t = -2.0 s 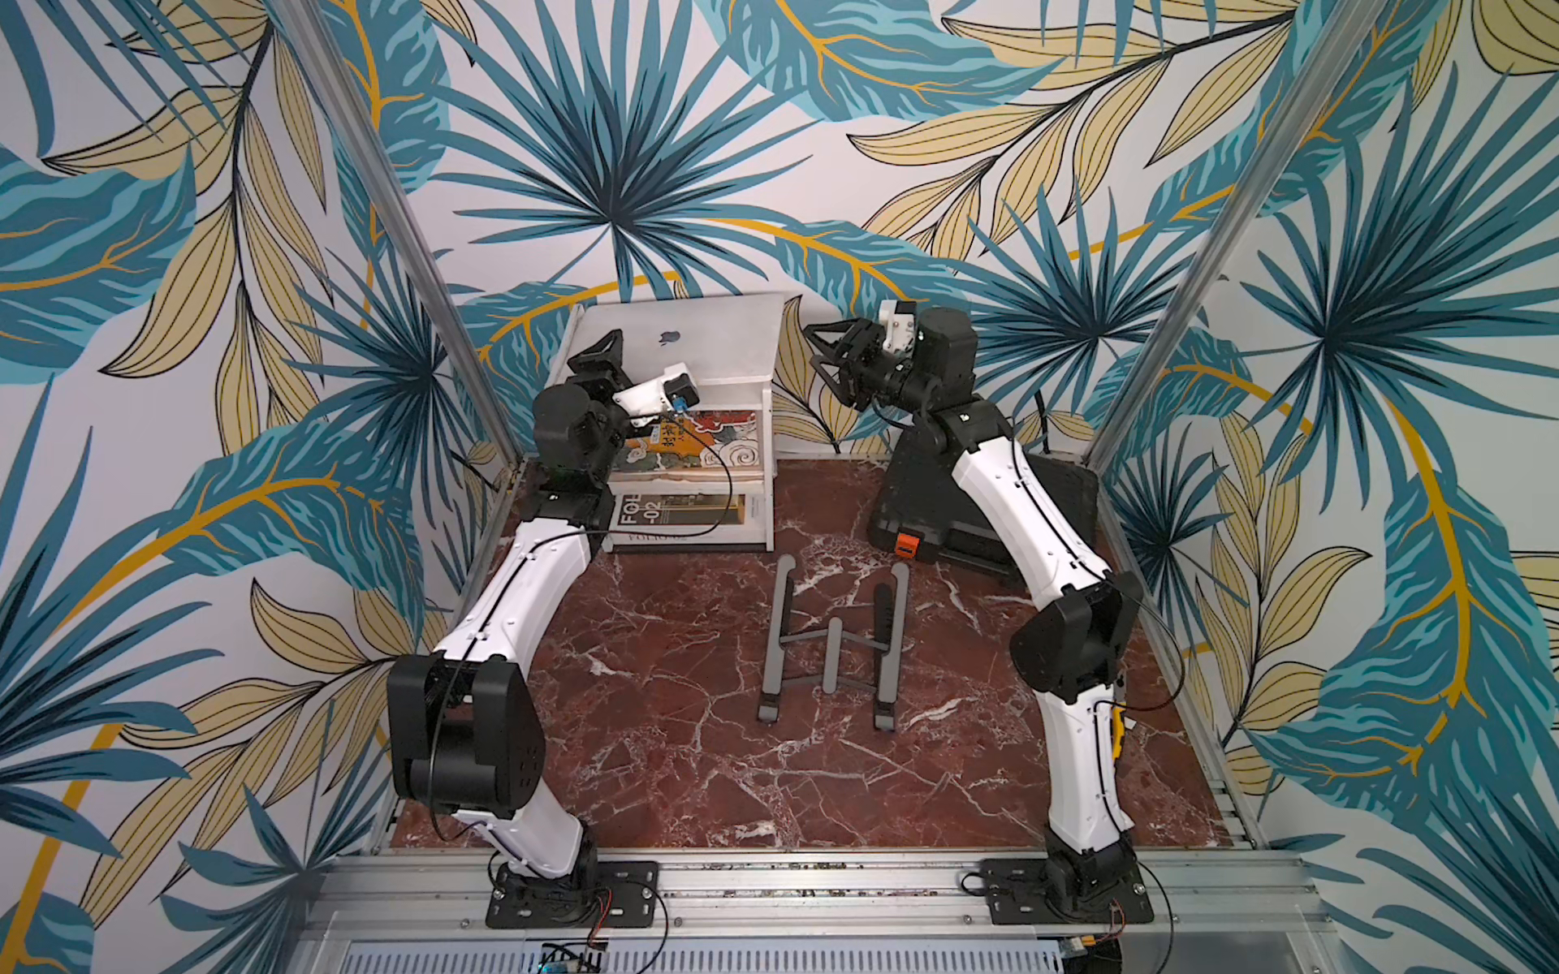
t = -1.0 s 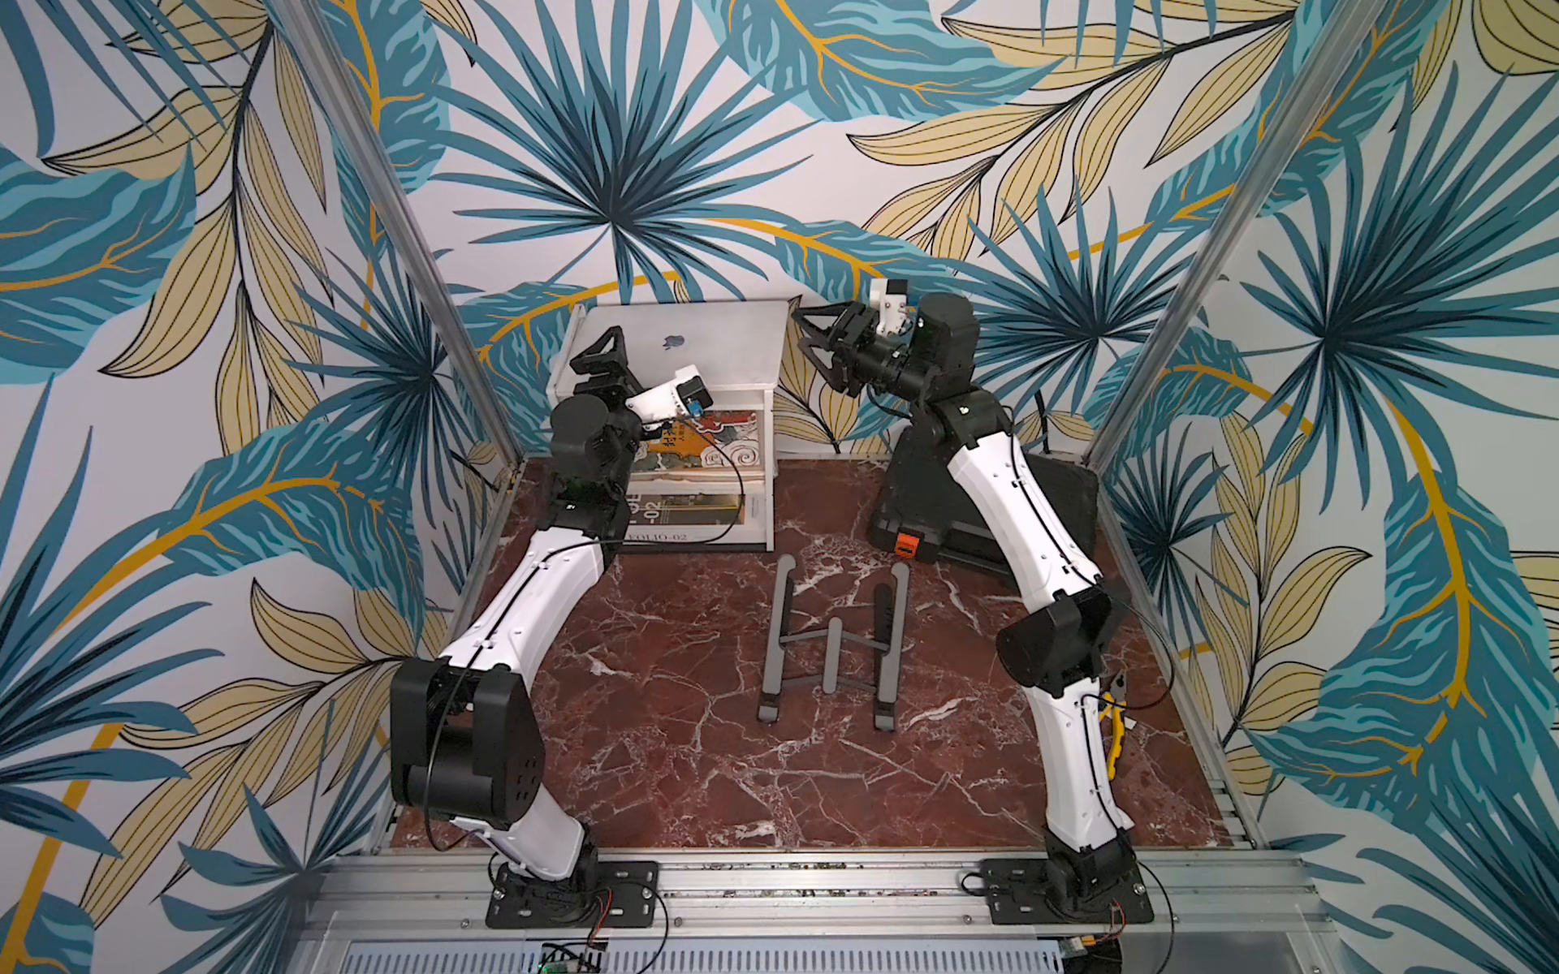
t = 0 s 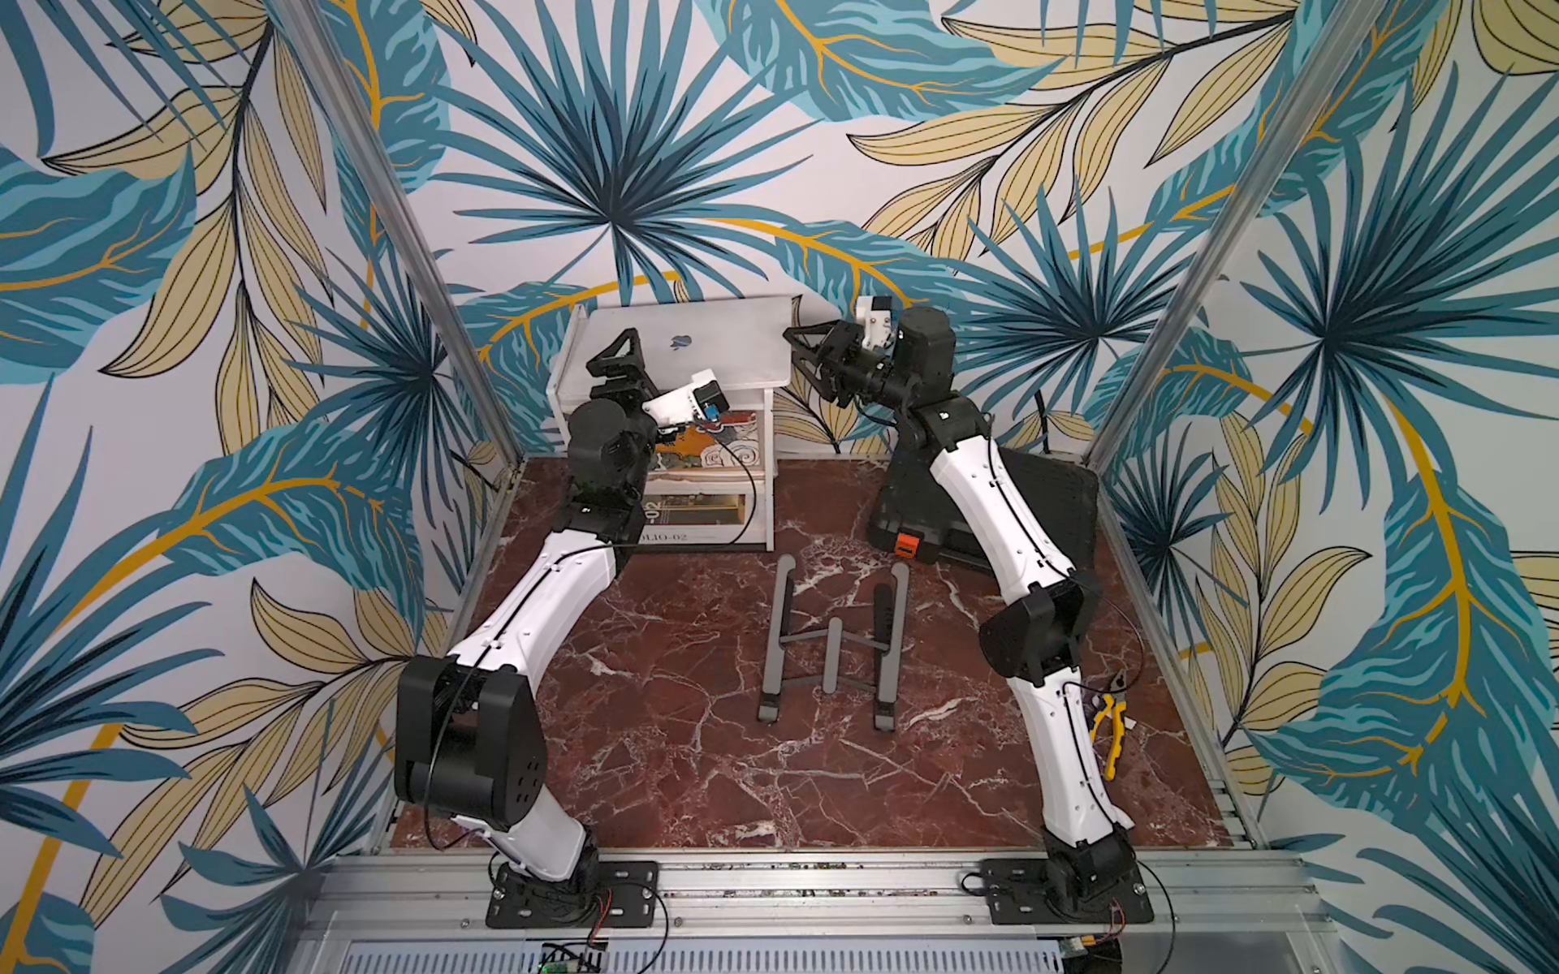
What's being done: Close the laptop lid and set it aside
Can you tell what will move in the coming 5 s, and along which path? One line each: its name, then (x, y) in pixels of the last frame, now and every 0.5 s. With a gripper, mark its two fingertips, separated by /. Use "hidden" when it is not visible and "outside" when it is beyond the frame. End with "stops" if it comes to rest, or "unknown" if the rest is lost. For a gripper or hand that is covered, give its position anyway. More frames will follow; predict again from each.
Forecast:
robot's left gripper: (636, 334)/(668, 384) (641, 333)/(672, 383) (649, 334)/(679, 384) (653, 334)/(682, 385) (666, 352)/(697, 403) (709, 448)/(750, 502) (586, 394)/(673, 427) (515, 404)/(603, 415) (608, 417)/(664, 447) (632, 411)/(669, 433) (615, 387)/(650, 405)

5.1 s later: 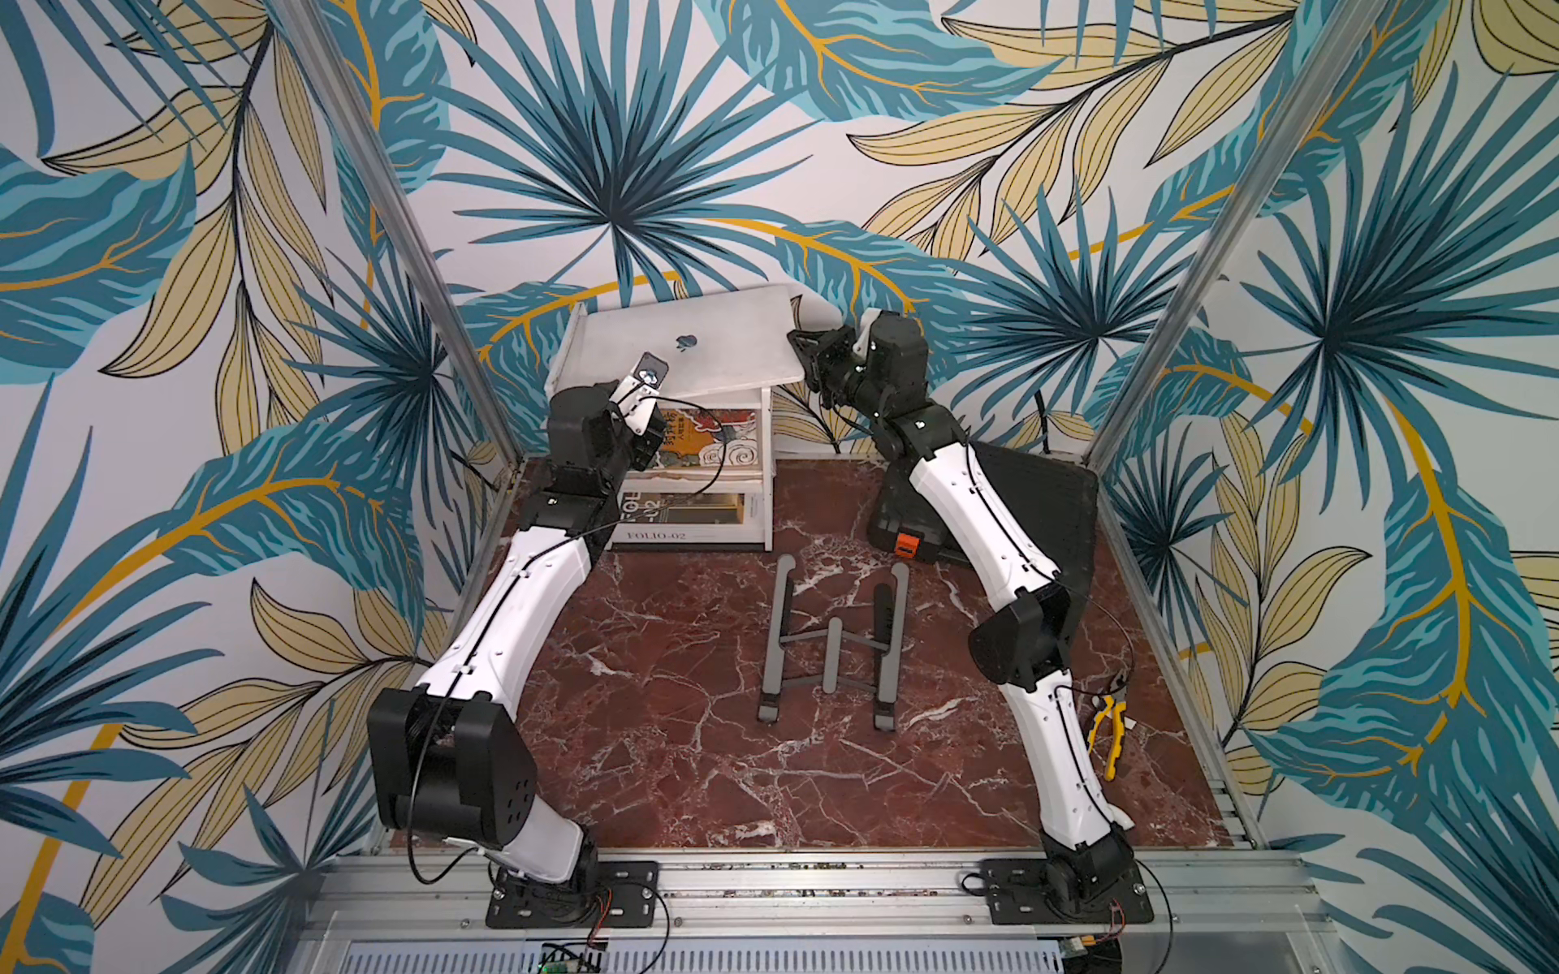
robot's left gripper: (615, 384)/(649, 402) (606, 380)/(642, 399) (604, 366)/(640, 386) (604, 367)/(640, 388) (578, 403)/(636, 429) (533, 421)/(604, 434) (523, 427)/(600, 437) (569, 427)/(649, 442) (529, 476)/(621, 487) (527, 591)/(605, 582) (531, 599)/(603, 591)
robot's right gripper: (790, 334)/(791, 341) (784, 335)/(786, 342) (783, 333)/(785, 344) (781, 336)/(783, 345) (777, 338)/(779, 347) (773, 330)/(779, 350) (772, 329)/(784, 362) (813, 323)/(832, 366) (937, 427)/(997, 438) (1019, 574)/(1093, 585) (1050, 597)/(1121, 620)

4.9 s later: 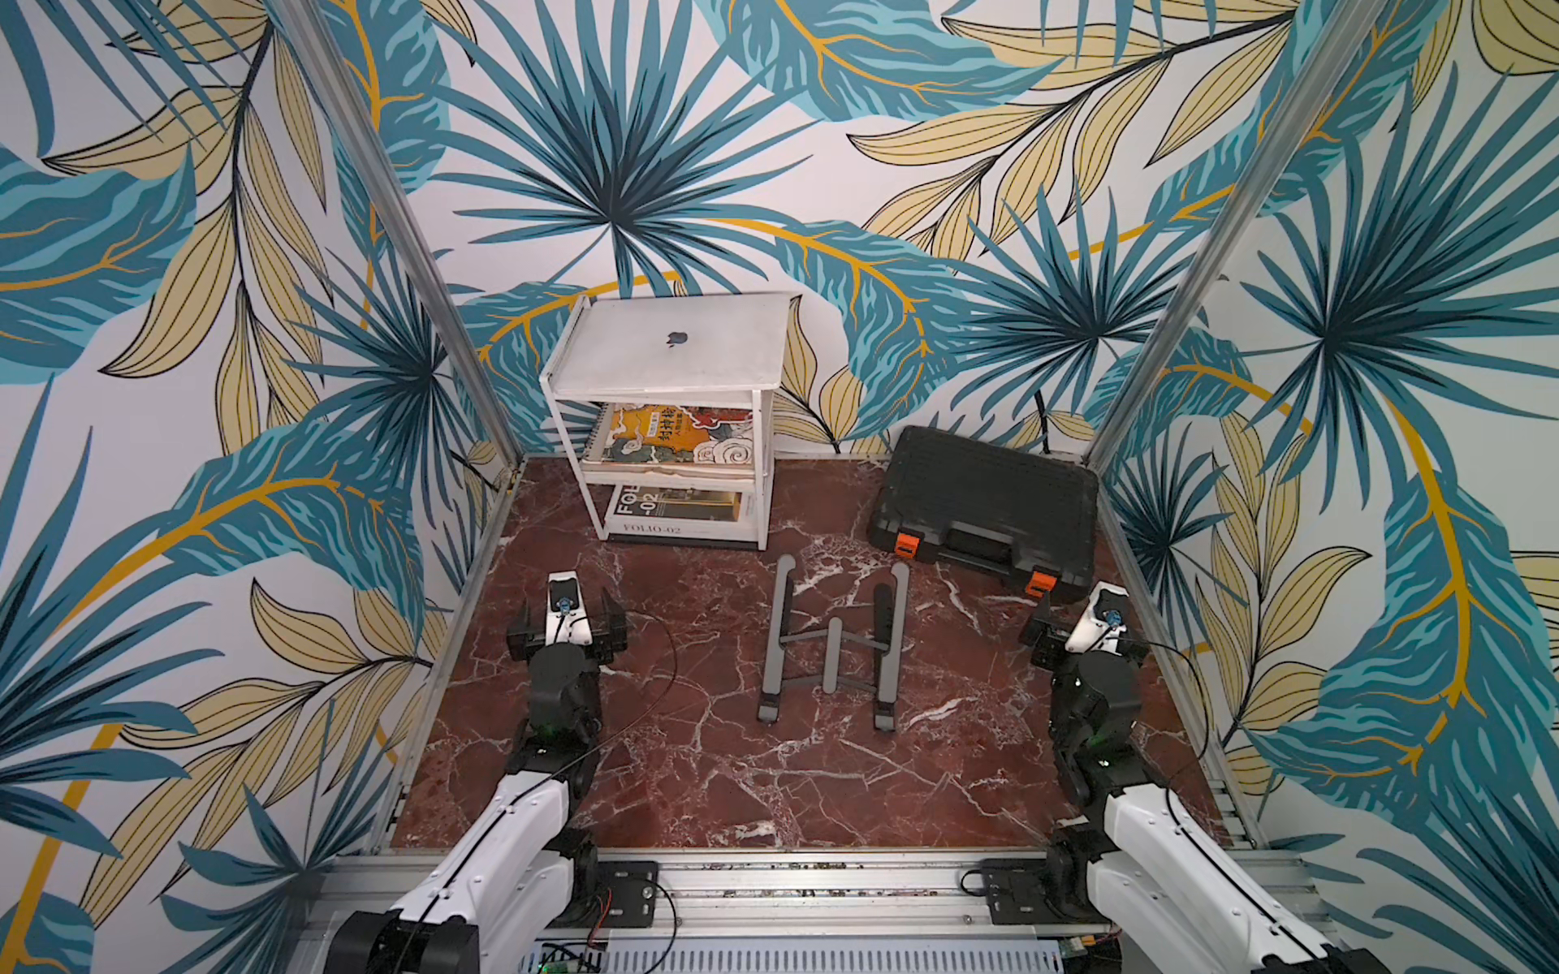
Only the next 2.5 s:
robot's left gripper: (530, 601)/(602, 592) (542, 597)/(610, 591) (544, 591)/(612, 586) (547, 588)/(614, 583) (572, 586)/(635, 584) (587, 576)/(648, 578)
robot's right gripper: (1047, 595)/(1117, 617) (1058, 609)/(1125, 635) (1047, 598)/(1112, 620) (1031, 591)/(1093, 606) (1030, 576)/(1092, 591) (1027, 578)/(1088, 592)

